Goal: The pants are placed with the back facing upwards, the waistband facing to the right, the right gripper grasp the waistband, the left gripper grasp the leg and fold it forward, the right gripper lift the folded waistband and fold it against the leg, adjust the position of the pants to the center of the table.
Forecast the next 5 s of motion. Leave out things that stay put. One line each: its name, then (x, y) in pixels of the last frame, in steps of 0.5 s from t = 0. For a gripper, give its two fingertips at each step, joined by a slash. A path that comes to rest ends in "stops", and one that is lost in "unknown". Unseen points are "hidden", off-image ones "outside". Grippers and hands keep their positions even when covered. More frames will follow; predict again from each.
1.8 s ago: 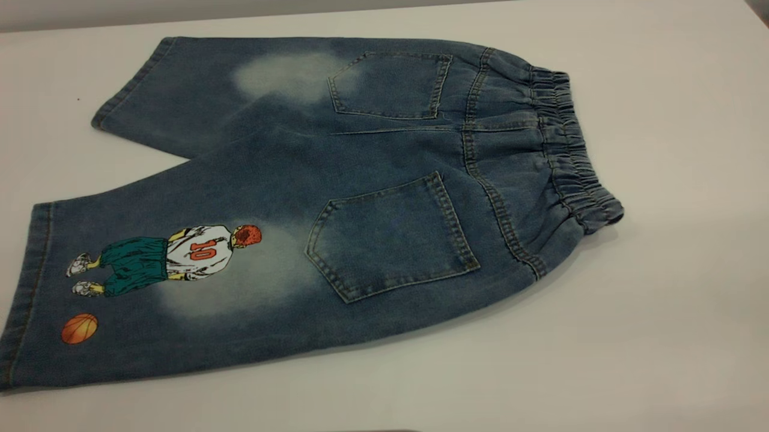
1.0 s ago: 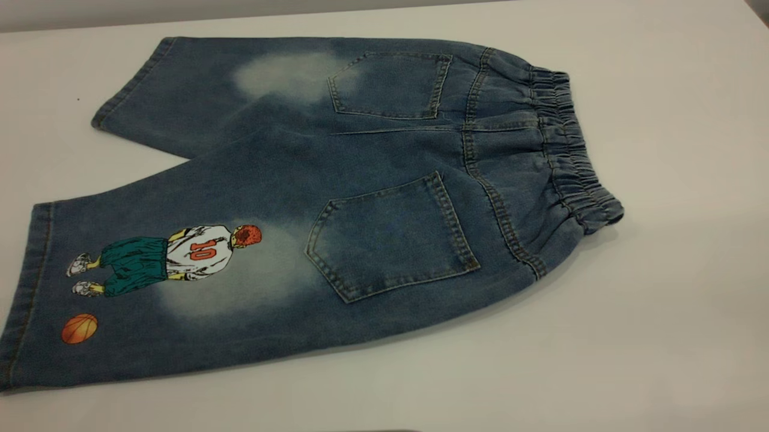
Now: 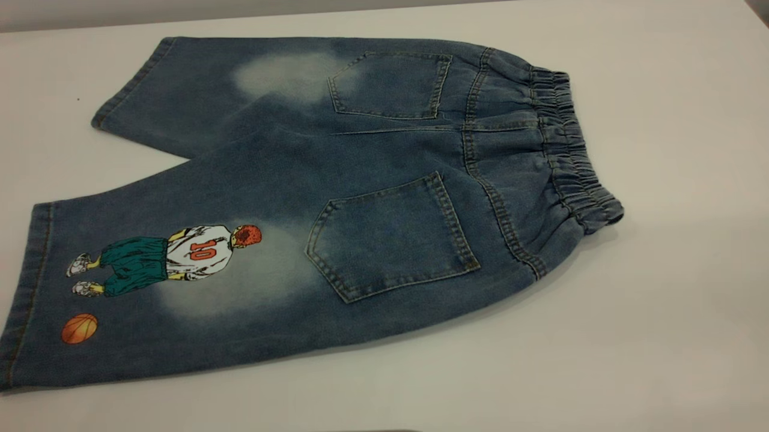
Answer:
right gripper: outside outside outside outside outside outside outside (579, 138)/(655, 173) (578, 175)/(642, 216) (583, 183)/(638, 232) (567, 182)/(615, 235)

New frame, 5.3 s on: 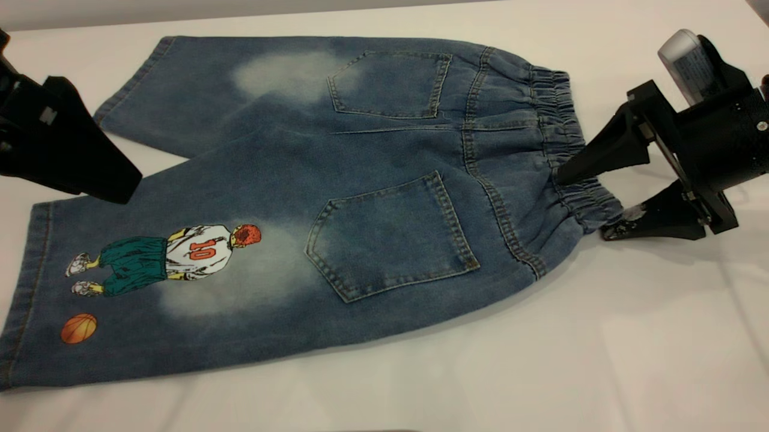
blue denim pants: (300, 209) (298, 208) (292, 206) (292, 206) (292, 205) (292, 205) (293, 202) (299, 195) (319, 182) (323, 150) (348, 120)
left gripper: (135, 190)/(84, 191) (124, 198)/(75, 198) (113, 206)/(66, 204) (26, 274)/(0, 267) (12, 353)/(3, 346) (41, 376)/(19, 386) (44, 369)/(26, 379) (38, 334)/(24, 346) outside outside (135, 12)/(125, 22)
right gripper: (558, 176)/(603, 233) (567, 195)/(595, 230) (561, 206)/(586, 235) (563, 206)/(576, 218) (562, 200)/(574, 214) (562, 200)/(574, 214) (561, 199)/(573, 212) (561, 195)/(573, 208) (587, 185)/(599, 199) (597, 134)/(605, 150) (588, 77)/(597, 92)

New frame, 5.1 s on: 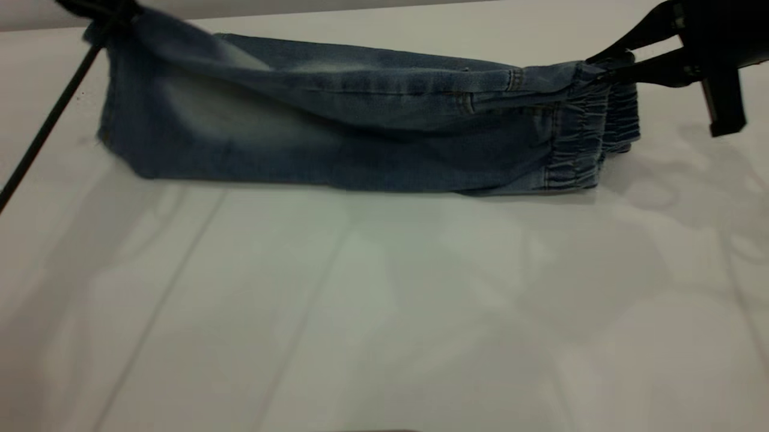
blue denim pants: (354, 113) (365, 110) (375, 107) (371, 107) (368, 108) (365, 108) (365, 108) (371, 109) (382, 111) (392, 112) (396, 112)
left gripper: (135, 12)/(125, 22) (178, 22)/(168, 35) (221, 31)/(211, 48) (221, 27)/(195, 36) (221, 23)/(179, 25) (227, 22)/(171, 17) (254, 29)/(199, 23) (311, 63)/(264, 56) (388, 114)/(354, 108) (466, 165)/(444, 160) (467, 141)/(453, 139)
right gripper: (586, 64)/(595, 78) (590, 54)/(598, 67) (594, 44)/(602, 56) (563, 72)/(588, 100) (533, 100)/(575, 144) (514, 121)/(568, 178) (541, 113)/(591, 175) outside outside outside outside

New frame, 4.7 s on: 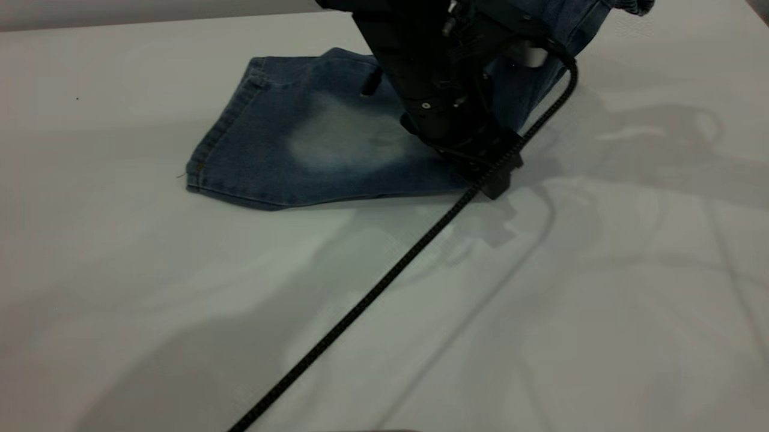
blue denim pants: (396, 113) (396, 111) (391, 110) (404, 124) (413, 132) (414, 137) (405, 144) (394, 149) (384, 153) (376, 157) (376, 157)
left gripper: (500, 187)/(483, 182) (442, 105)/(429, 105) (391, 95)/(380, 97) (426, 161)/(413, 168) (407, 114)/(395, 119) outside outside outside outside outside outside
right gripper: outside outside outside outside outside outside (399, 70)/(408, 82) (366, 70)/(394, 82) (318, 70)/(374, 82) (275, 73)/(356, 84) (278, 90)/(354, 107)

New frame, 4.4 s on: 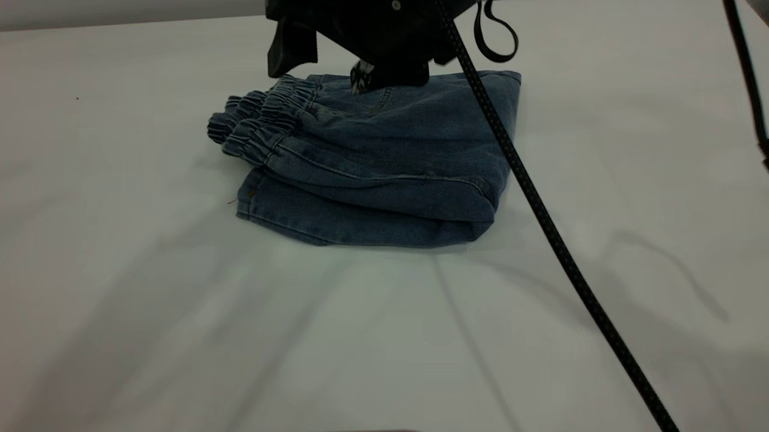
blue denim pants: (376, 157) (376, 157) (376, 157) (377, 158) (350, 178) stops
right gripper: (275, 71)/(356, 82) (277, 88)/(354, 104) (279, 105)/(353, 126) (289, 140)/(355, 164) (266, 202)/(338, 207) (264, 149)/(343, 133) outside outside outside outside outside

